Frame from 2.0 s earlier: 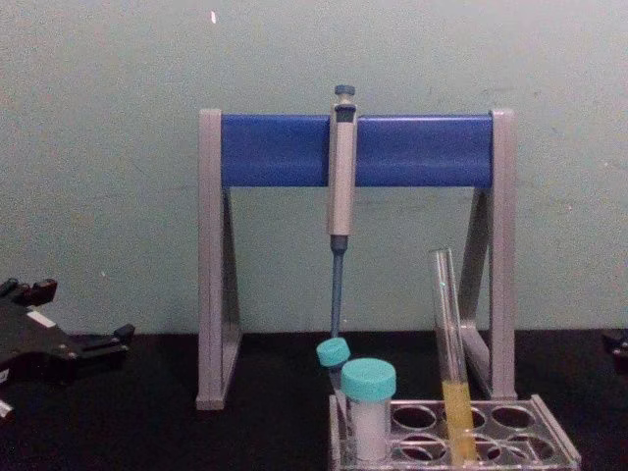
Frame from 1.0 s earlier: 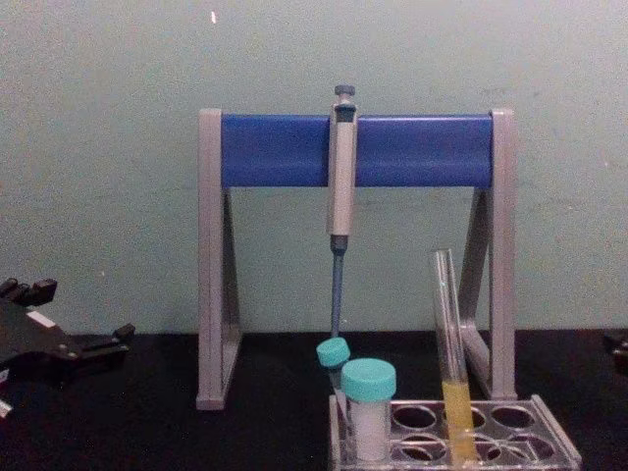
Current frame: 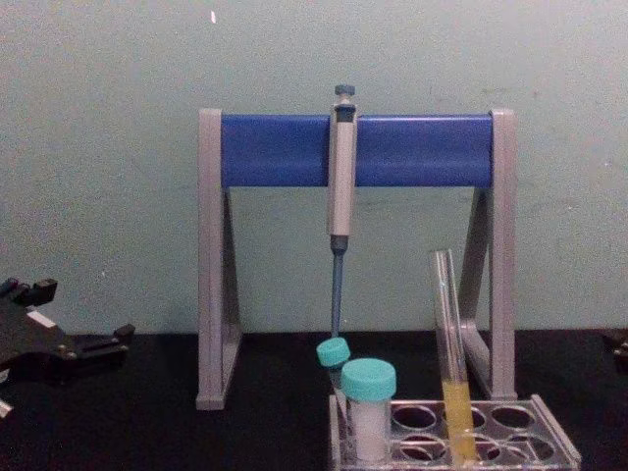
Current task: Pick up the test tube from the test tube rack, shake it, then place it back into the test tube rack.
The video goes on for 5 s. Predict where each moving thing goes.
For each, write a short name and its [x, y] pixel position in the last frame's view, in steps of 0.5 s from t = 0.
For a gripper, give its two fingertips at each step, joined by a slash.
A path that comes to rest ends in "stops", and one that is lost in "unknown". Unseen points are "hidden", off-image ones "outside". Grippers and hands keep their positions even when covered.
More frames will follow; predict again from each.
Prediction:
robot's right gripper: [611, 337]/outside [608, 338]/outside [589, 340]/outside [532, 344]/[606, 303] [474, 353]/[543, 315] [426, 348]/[492, 317] [402, 348]/[466, 317] [402, 349]/[465, 317] [412, 342]/[456, 321] [429, 335]/[445, 327] [430, 335]/[445, 327]

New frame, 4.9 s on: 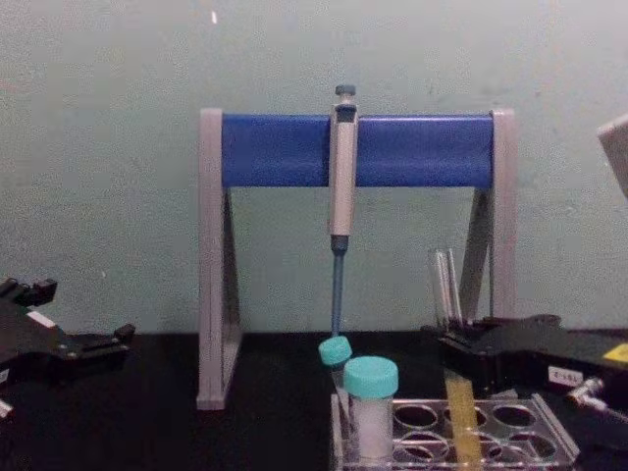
glass test tube with yellow liquid: [456, 367] [455, 358] [469, 343] [474, 285] [479, 218] [510, 200] [509, 203] [497, 209] [486, 214] [492, 213] [538, 229]
robot's right gripper: [429, 335]/[445, 327] [428, 323]/[444, 315] [444, 310]/[461, 302] [452, 257]/[469, 250] [458, 177]/[475, 171] [485, 166]/[502, 161] [510, 195]/[528, 188] [433, 190]/[450, 185] [460, 183]/[477, 178] [468, 182]/[485, 177] [519, 191]/[537, 185]

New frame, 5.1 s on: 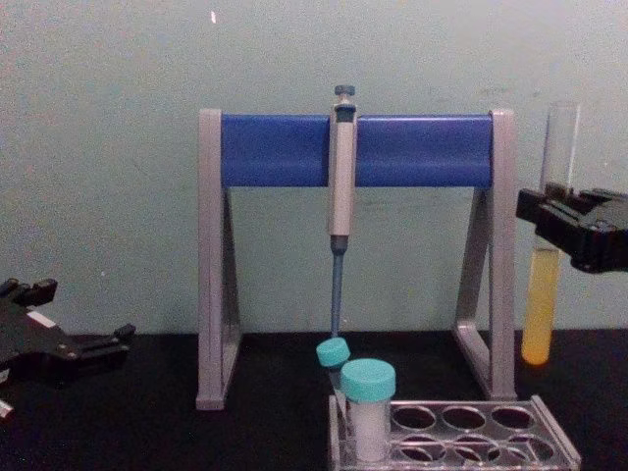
glass test tube with yellow liquid: [548, 234] [493, 258] [481, 238] [485, 231] [508, 237] [535, 245] [458, 243] [482, 223] [494, 222] stops
robot's right gripper: [526, 199]/[544, 193] [467, 220]/[485, 214] [439, 203]/[456, 198] [469, 198]/[486, 193] [487, 193]/[505, 188] [512, 208]/[530, 203] [436, 206]/[453, 202] [463, 189]/[480, 185] [475, 189]/[493, 185] stops

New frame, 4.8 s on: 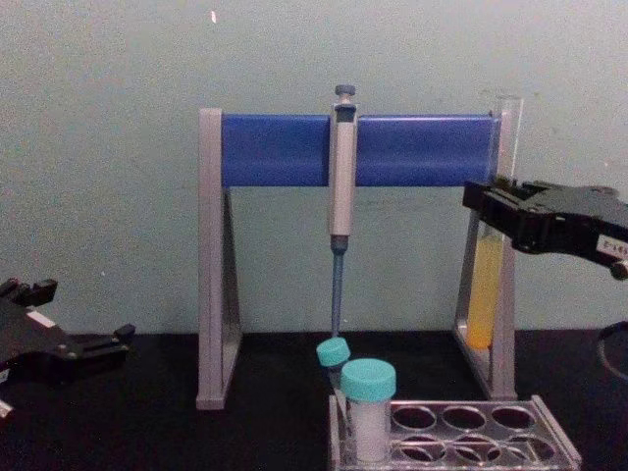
glass test tube with yellow liquid: [493, 222] [489, 228] [483, 255] [478, 278] [476, 295] [474, 314] [473, 337] [472, 361] [472, 368] [472, 370] [461, 370]
robot's right gripper: [472, 189]/[490, 185] [468, 194]/[484, 189] [463, 218]/[479, 212] [456, 241]/[472, 236] [453, 256]/[469, 250] [452, 283]/[468, 277] [451, 311]/[467, 304] [449, 329]/[466, 322] [450, 336]/[467, 329] stops

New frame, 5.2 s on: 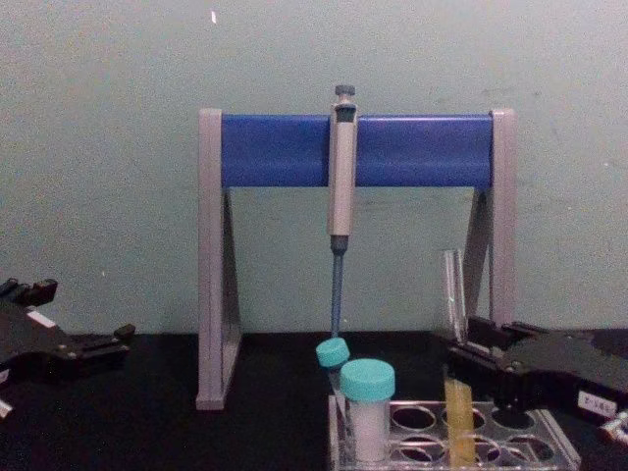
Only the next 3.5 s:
robot's right gripper: [440, 340]/[471, 327] [424, 347]/[486, 321] [430, 346]/[498, 317] [568, 333]/outside [593, 411]/outside [582, 447]/outside stops

